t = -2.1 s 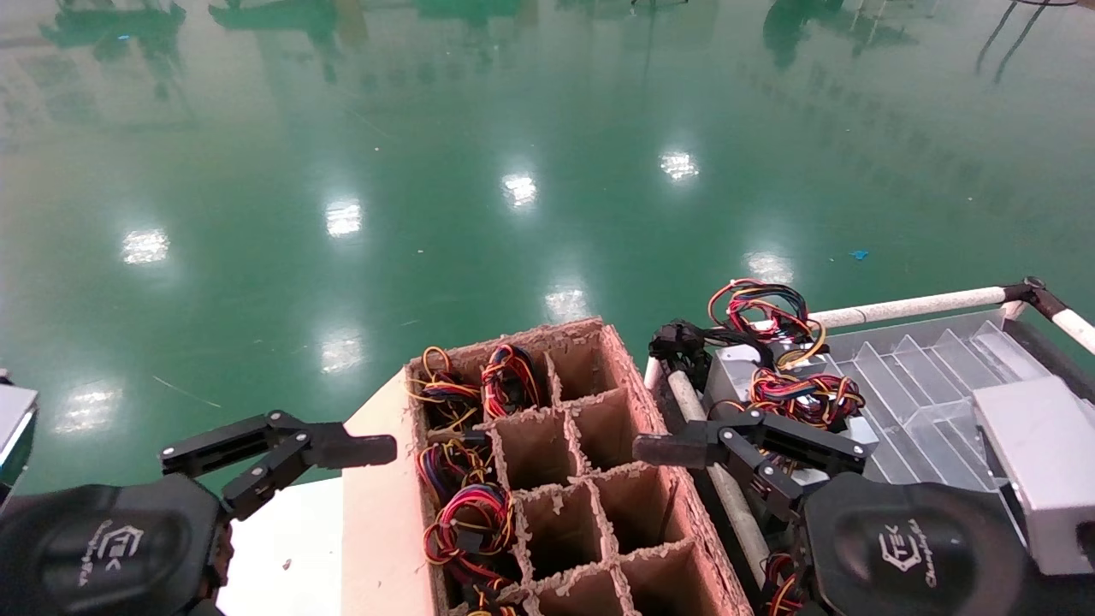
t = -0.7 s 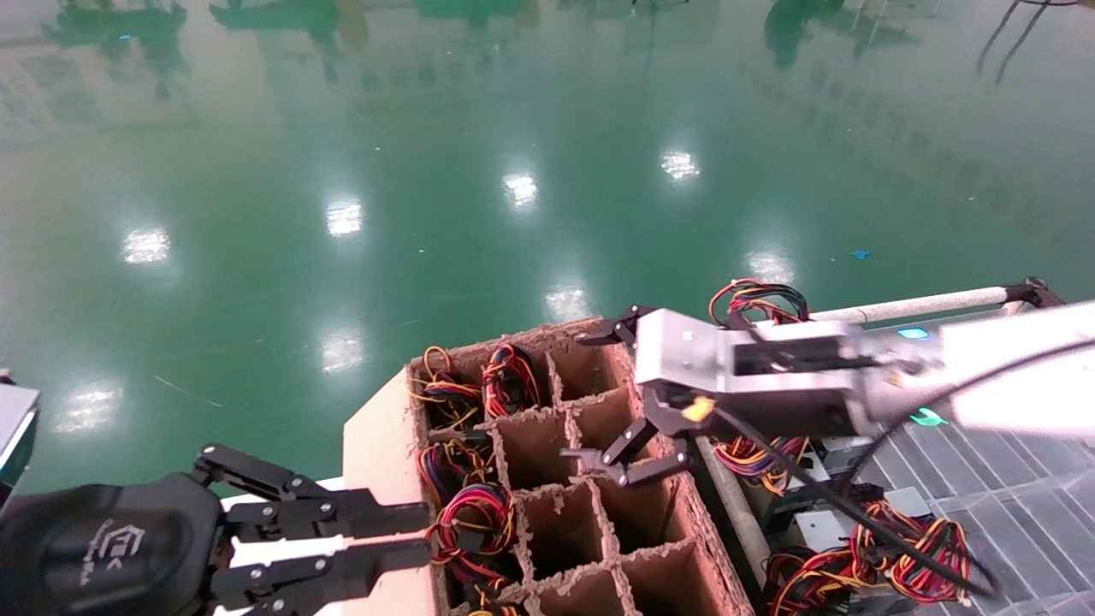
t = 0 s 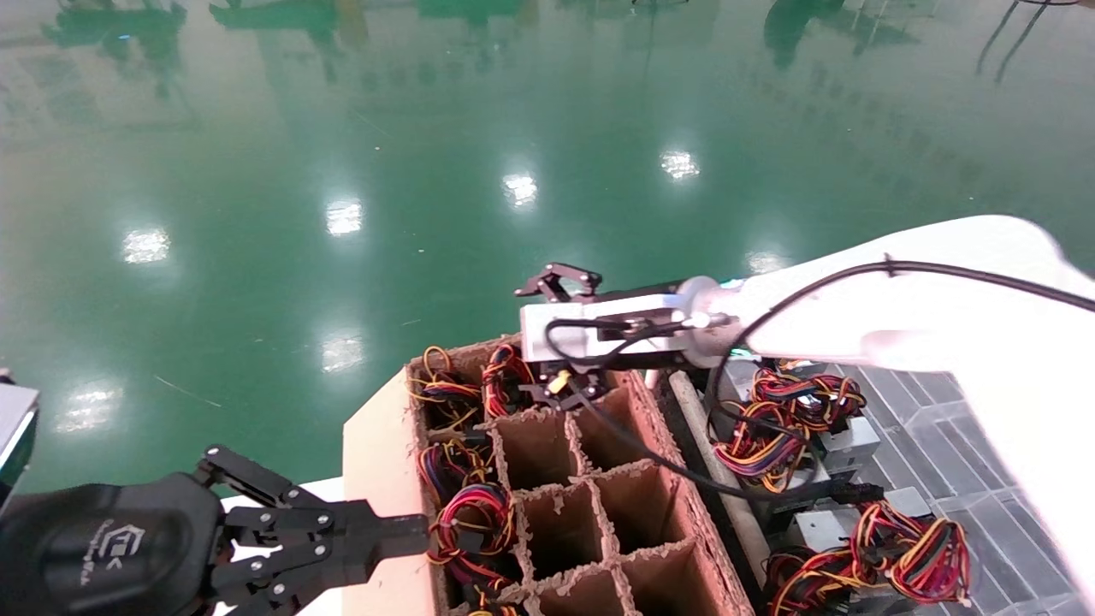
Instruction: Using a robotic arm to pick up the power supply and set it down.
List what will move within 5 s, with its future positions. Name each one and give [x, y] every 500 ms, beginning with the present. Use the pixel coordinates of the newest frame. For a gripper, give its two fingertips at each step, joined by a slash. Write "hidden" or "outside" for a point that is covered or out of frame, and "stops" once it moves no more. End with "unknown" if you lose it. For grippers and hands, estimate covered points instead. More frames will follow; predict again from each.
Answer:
grey power supply with cables: [517, 407] [517, 407] [517, 407] [516, 399] [514, 386] [512, 373] [558, 333] [635, 274] [875, 296] [1044, 479] [1085, 548]
robot's left gripper: [426, 536]/[426, 526] [426, 536]/[426, 526] [425, 550]/[424, 513] [415, 591]/[415, 481] outside/[400, 456] outside/[393, 448] stops
robot's right gripper: [531, 385]/[528, 315] [522, 385]/[514, 320] [512, 393]/[505, 337] [513, 381]/[509, 348] [514, 365]/[513, 355] [511, 323]/[512, 319] [517, 261]/[518, 257] [666, 139]/[668, 135] [994, 104]/[998, 98] outside outside

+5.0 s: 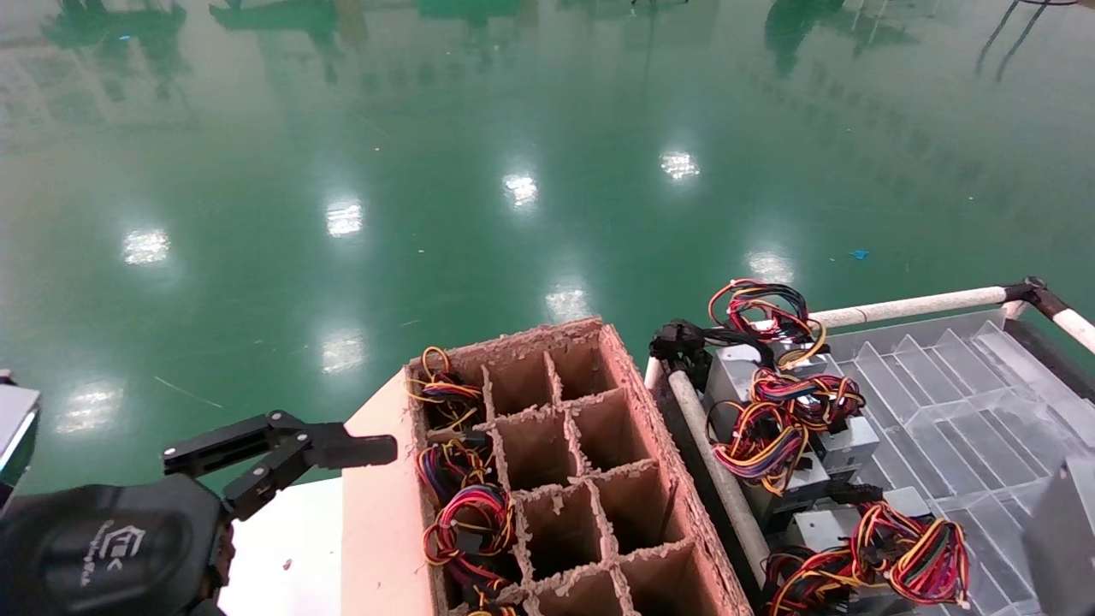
grey power supply with cables: [1085, 548] [1061, 585] [1057, 602] [1060, 610] [1062, 612] [1062, 611] [1061, 609] [1061, 611] [1058, 611] stops

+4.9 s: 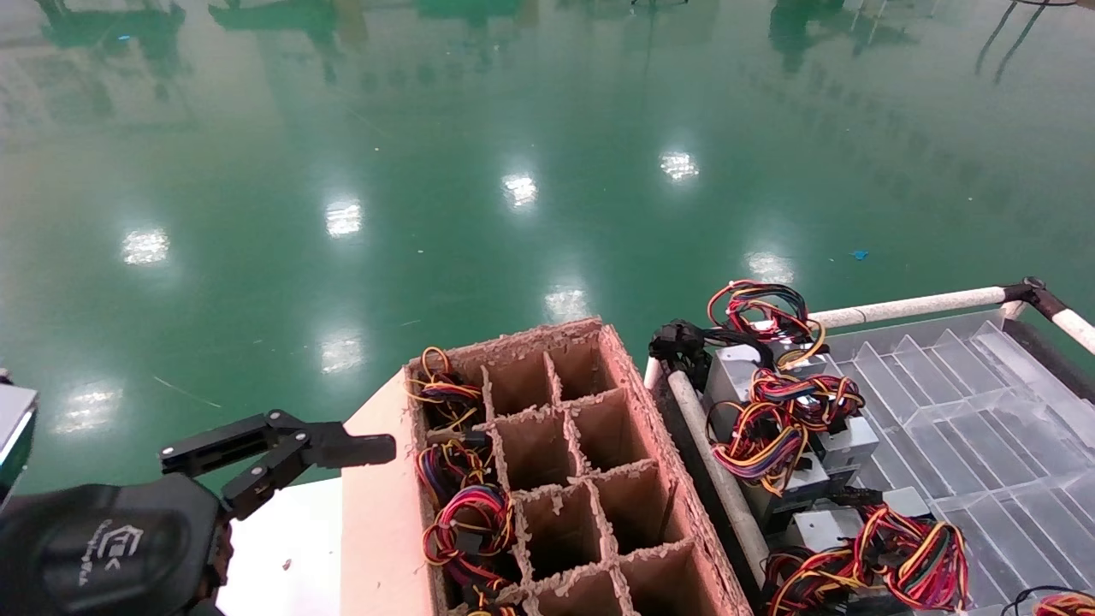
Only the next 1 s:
robot's right gripper: outside outside [964, 572]/[966, 495]

